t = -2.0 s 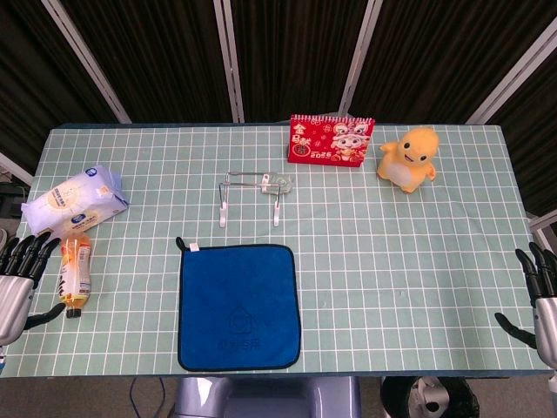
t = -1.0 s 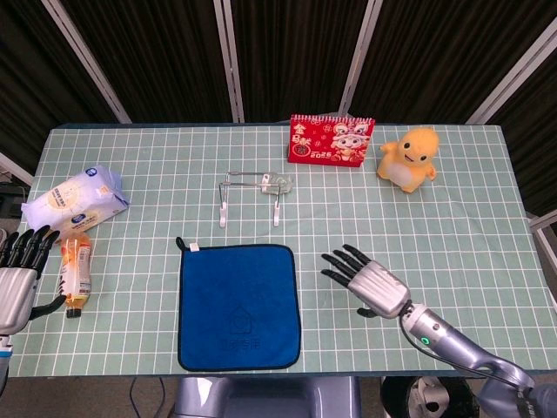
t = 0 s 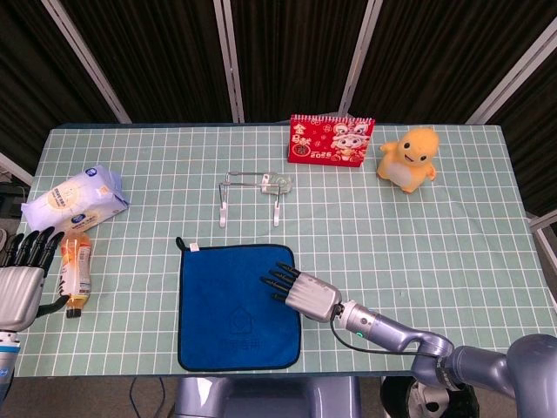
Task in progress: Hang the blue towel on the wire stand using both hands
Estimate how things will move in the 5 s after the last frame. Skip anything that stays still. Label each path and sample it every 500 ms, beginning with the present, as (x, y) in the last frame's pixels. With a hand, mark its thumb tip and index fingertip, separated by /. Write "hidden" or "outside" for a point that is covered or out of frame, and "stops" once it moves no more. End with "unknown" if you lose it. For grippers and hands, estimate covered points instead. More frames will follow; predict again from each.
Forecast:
left robot hand: (69, 297)/(64, 233) (65, 296)/(60, 232) (66, 297)/(61, 233) (65, 296)/(59, 232) (65, 296)/(60, 232) (65, 296)/(60, 232) (65, 296)/(60, 232) (65, 297)/(61, 232) (69, 295)/(65, 232) (86, 292)/(92, 231) (136, 292)/(155, 259)
right robot hand: (304, 312)/(272, 296) (293, 311)/(261, 297) (290, 306)/(259, 290) (295, 303)/(263, 287) (299, 304)/(268, 288) (296, 304)/(265, 289) (290, 302)/(261, 288) (285, 301)/(259, 288) (281, 301)/(265, 291) (281, 301)/(271, 294) (281, 301)/(272, 294)

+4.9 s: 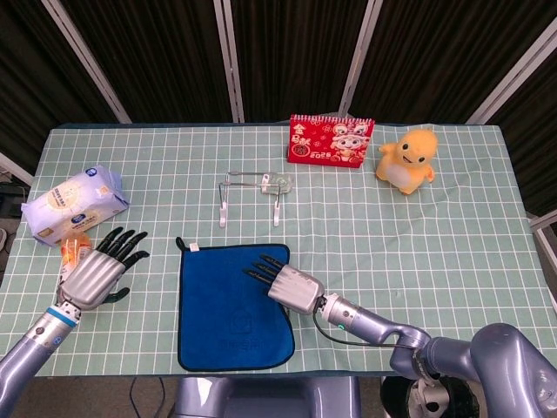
left robot hand: (129, 290)/(149, 254) (163, 301)/(181, 279) (181, 307)/(197, 292) (183, 309)/(198, 293) (188, 306)/(202, 293) (185, 305)/(198, 295) (180, 306)/(192, 296) (179, 306)/(191, 295) (184, 305)/(195, 297) (186, 304)/(196, 296) (187, 297)/(197, 287)
right robot hand: (281, 301)/(272, 294) (280, 299)/(271, 292) (279, 298)/(271, 291) (279, 298)/(271, 291) (279, 298)/(271, 291) (279, 298)/(271, 291) (279, 298)/(271, 291) (279, 298)/(271, 291) (280, 298)/(272, 291) (281, 298)/(272, 291) (283, 293)/(271, 283)

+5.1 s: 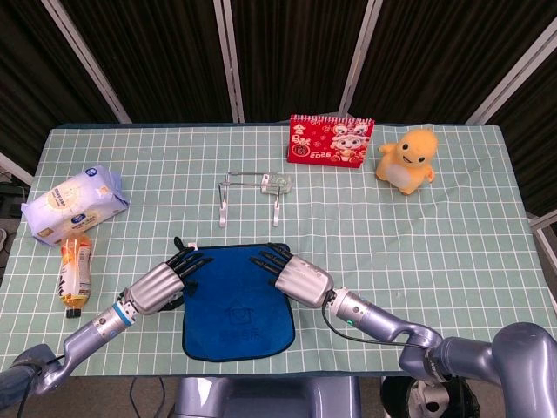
blue towel: (238, 301) (244, 273) (254, 215) (253, 181) (253, 172) (253, 184) (250, 190) (254, 193) (259, 198) stops
left robot hand: (187, 296)/(198, 286) (188, 268)/(197, 255) (195, 204)/(202, 188) (191, 169)/(199, 149) (192, 160)/(198, 141) (191, 172)/(196, 156) (189, 178)/(195, 165) (191, 186)/(199, 164) (183, 195)/(196, 141) (144, 203)/(148, 144) (106, 242)/(99, 180)
right robot hand: (283, 292)/(271, 281) (288, 260)/(277, 248) (312, 198)/(300, 181) (315, 167)/(308, 149) (316, 157)/(311, 138) (314, 164)/(310, 146) (311, 172)/(307, 155) (315, 178)/(308, 155) (325, 191)/(310, 146) (361, 208)/(348, 159) (430, 251)/(429, 187)

